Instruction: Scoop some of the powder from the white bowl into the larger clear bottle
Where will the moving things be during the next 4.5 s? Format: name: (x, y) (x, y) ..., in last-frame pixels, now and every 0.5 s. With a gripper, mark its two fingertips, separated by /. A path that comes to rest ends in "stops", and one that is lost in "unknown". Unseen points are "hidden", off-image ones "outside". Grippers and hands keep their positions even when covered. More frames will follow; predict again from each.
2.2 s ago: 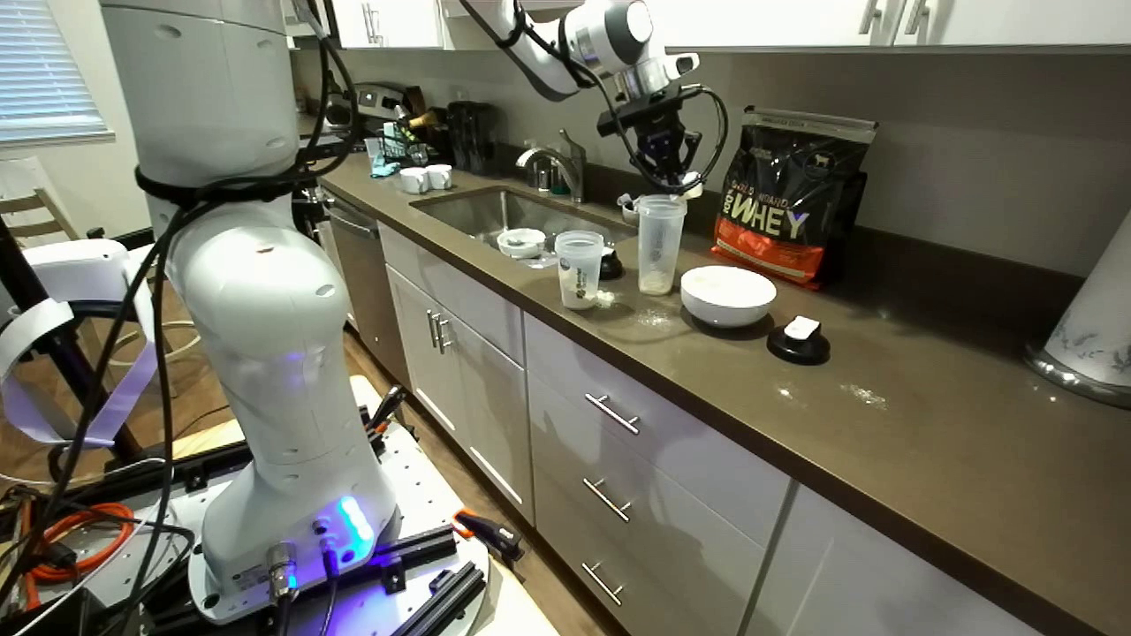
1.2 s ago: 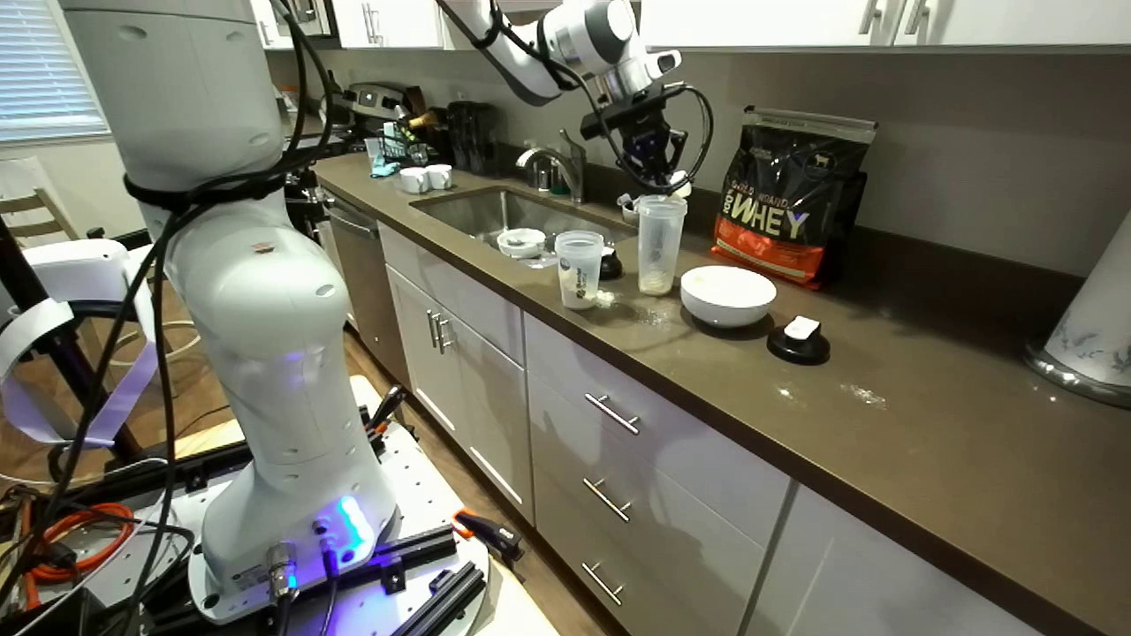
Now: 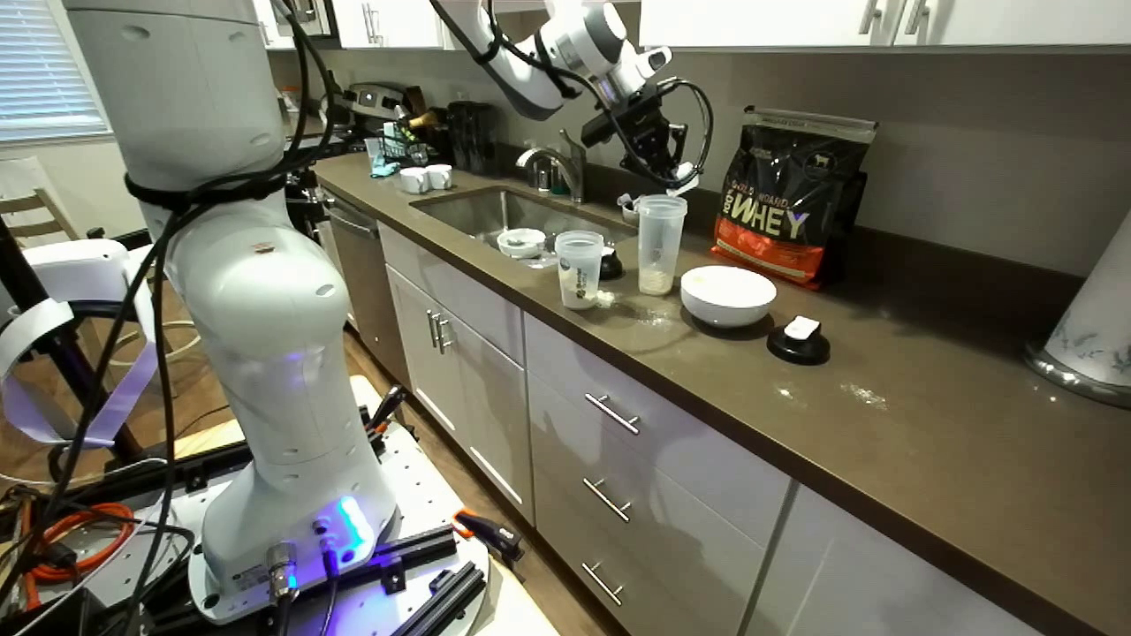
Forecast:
clear plastic scoop: (684, 178) (690, 181) (696, 184) (711, 207) (723, 244) (729, 272) (728, 285) stops
gripper: (678, 187)/(675, 189) (680, 189)/(677, 190) (691, 193)/(688, 194) (702, 213)/(699, 214) (713, 249)/(710, 250) (720, 275)/(717, 275) (718, 290)/(715, 290) (717, 290)/(701, 289) (728, 264)/(691, 263) (725, 246)/(680, 242)

